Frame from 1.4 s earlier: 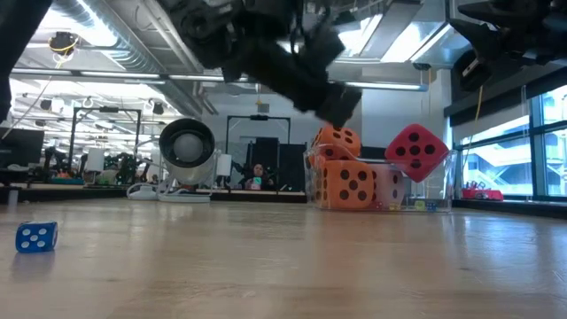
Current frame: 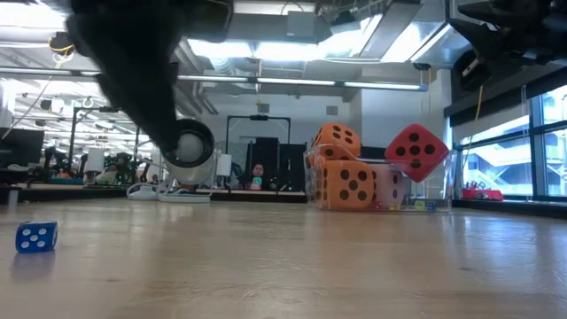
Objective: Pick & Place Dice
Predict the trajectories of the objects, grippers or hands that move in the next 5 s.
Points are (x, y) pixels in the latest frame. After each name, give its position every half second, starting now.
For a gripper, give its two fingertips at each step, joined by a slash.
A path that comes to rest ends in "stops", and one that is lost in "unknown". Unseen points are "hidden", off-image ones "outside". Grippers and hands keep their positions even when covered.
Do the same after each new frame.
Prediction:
robot's left gripper: (179, 149)/(179, 143) (114, 184)/(112, 173) (103, 208)/(100, 207) (62, 205)/(48, 211) (48, 219)/(31, 228) (56, 229)/(42, 240) (45, 246)/(28, 258) (60, 237)/(59, 238) (273, 98)/(274, 98) (307, 77)/(307, 81) (361, 129)/(361, 132)

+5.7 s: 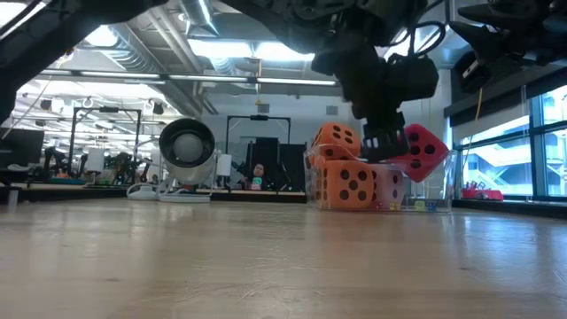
robot's left gripper: (393, 129)/(394, 132) (386, 131)/(387, 134) (381, 127)/(385, 135) (385, 127)/(393, 133) (391, 122)/(398, 129) (426, 114)/(436, 116) (395, 95)/(404, 94) (260, 71)/(259, 66) (177, 41)/(172, 36) (150, 32)/(144, 26) (135, 28)/(126, 22)

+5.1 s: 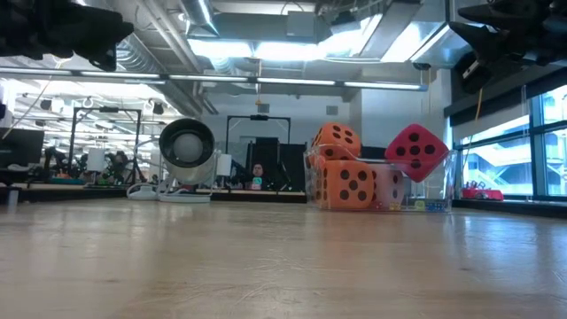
robot's left gripper: (133, 33)/(125, 27) (140, 39)/(132, 33) (140, 51)/(132, 45) stops
robot's right gripper: (458, 12)/(450, 23) (458, 12)/(450, 23) (458, 12)/(450, 23) (458, 12)/(450, 23) (458, 14)/(450, 23) (458, 51)/(450, 57) stops

